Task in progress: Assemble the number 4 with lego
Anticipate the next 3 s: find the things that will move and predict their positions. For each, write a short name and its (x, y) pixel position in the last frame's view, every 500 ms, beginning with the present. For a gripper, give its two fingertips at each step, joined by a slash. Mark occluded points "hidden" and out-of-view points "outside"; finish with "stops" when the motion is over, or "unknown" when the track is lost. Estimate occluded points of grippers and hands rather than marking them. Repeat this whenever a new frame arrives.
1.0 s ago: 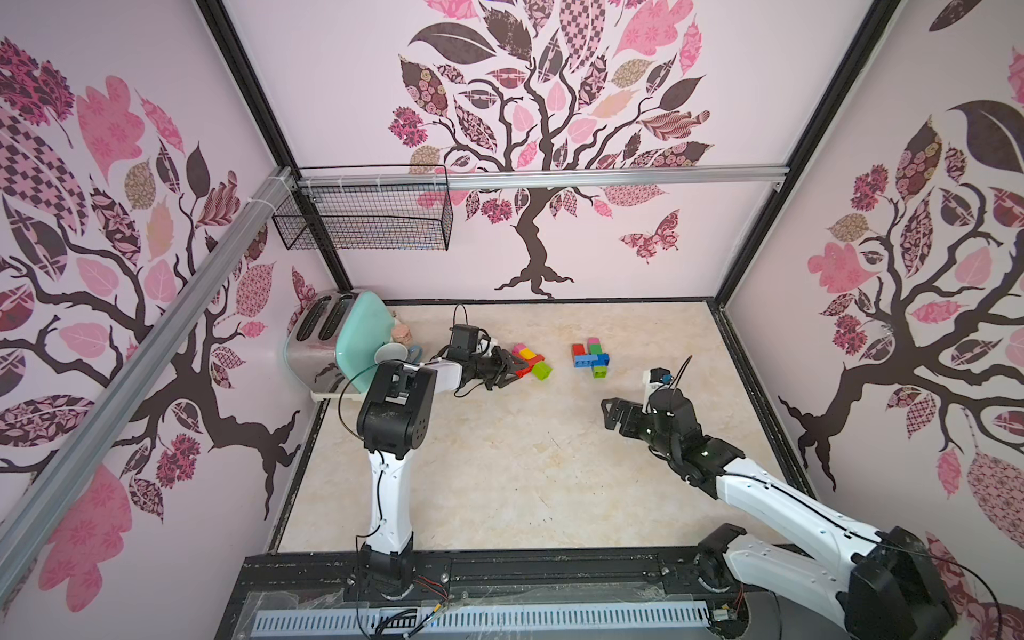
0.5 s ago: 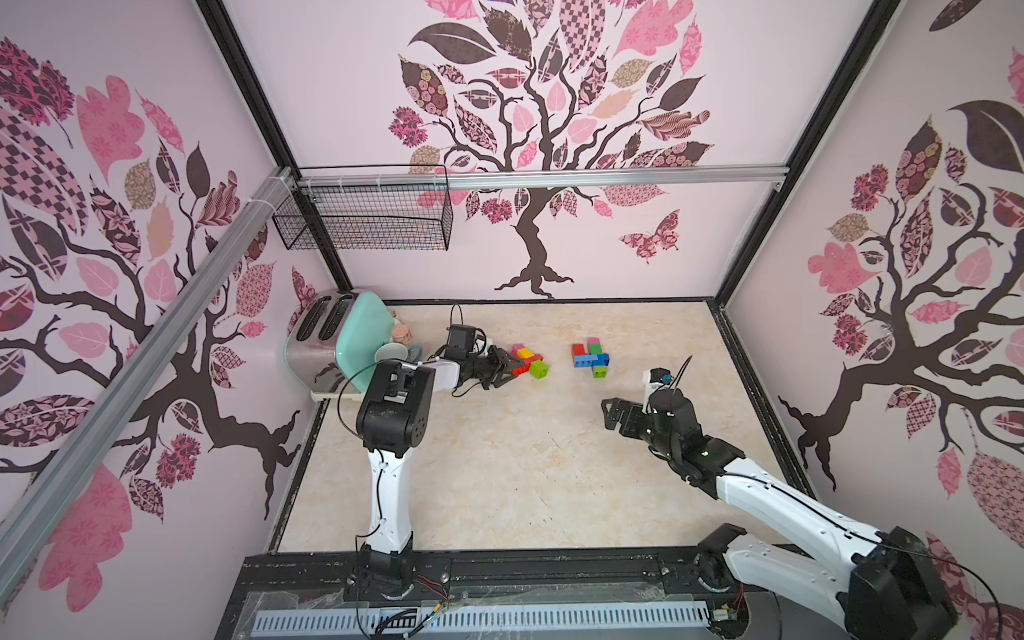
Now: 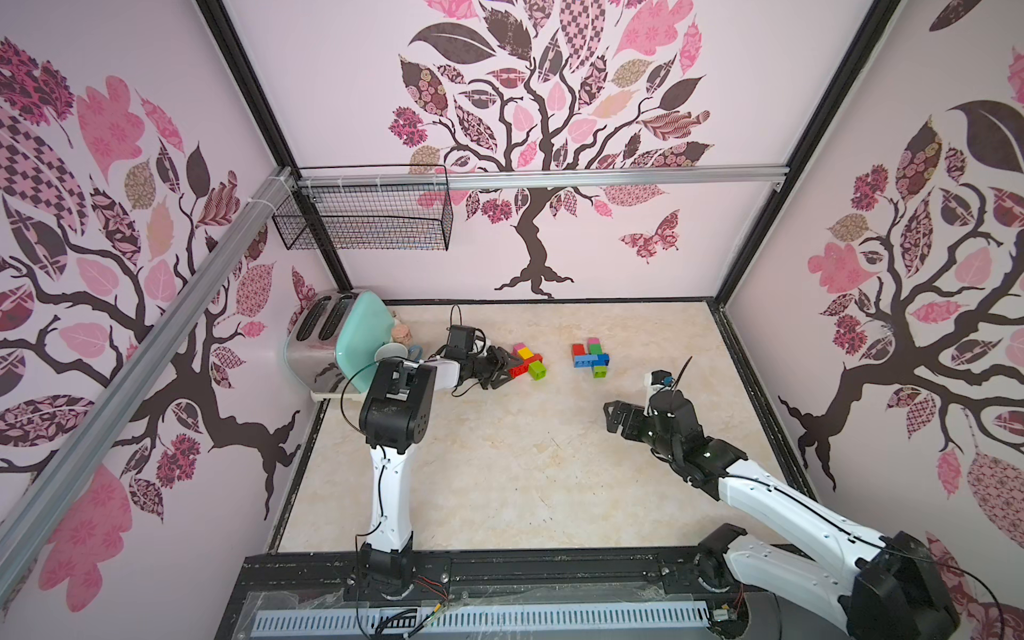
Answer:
robot's left gripper: (513, 373)/(520, 360) (505, 364)/(515, 350) (485, 357)/(505, 346) (417, 350)/(458, 343) (362, 392)/(401, 381) (377, 387)/(416, 380) (396, 384)/(433, 381)
robot's right gripper: (605, 406)/(640, 413) (607, 404)/(642, 411) (618, 387)/(655, 396) (662, 359)/(703, 374) (682, 359)/(723, 374) (668, 385)/(706, 394) (660, 377)/(698, 384)

